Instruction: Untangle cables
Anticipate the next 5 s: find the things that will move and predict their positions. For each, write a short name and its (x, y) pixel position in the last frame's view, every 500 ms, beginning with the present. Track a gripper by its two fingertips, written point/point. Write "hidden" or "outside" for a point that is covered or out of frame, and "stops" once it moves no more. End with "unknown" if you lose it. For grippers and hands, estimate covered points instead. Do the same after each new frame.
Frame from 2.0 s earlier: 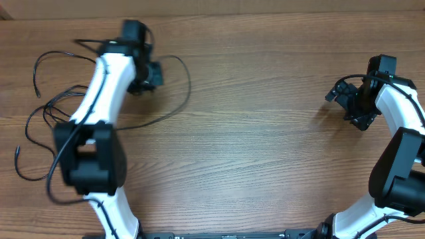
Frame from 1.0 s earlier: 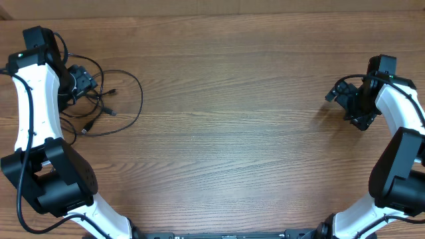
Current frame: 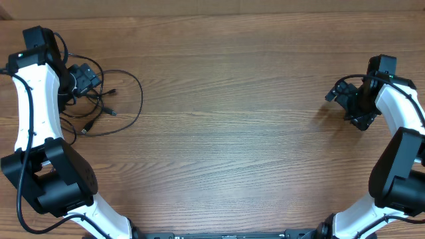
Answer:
robot's left gripper: (68, 107)/(95, 86) (68, 107)/(95, 86) (69, 106)/(96, 86) (51, 107)/(83, 83) (65, 104)/(97, 82) (102, 133)/(128, 116) (116, 127)/(142, 115) (119, 141)/(145, 130) (120, 161)/(147, 149) (115, 147)/(146, 141) (116, 140)/(151, 140)

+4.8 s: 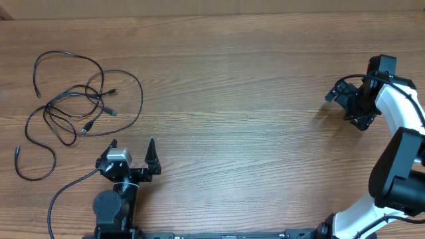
robot's right gripper: (328, 101)/(350, 121) (327, 101)/(351, 121) (328, 101)/(351, 121) (328, 101)/(351, 121) (327, 100)/(350, 121) (344, 75)/(370, 97) (361, 68)/(389, 91) (349, 84)/(384, 99) (349, 130)/(386, 139) (338, 180)/(375, 191) (335, 212)/(371, 222)

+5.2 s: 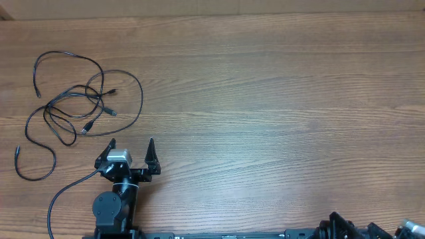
robot's right gripper: (334, 217)/(370, 226) (318, 216)/(351, 226) (320, 194)/(352, 198) (343, 152)/(390, 137) (327, 136)/(369, 123) (315, 133)/(353, 123) (303, 135)/(335, 133) stops

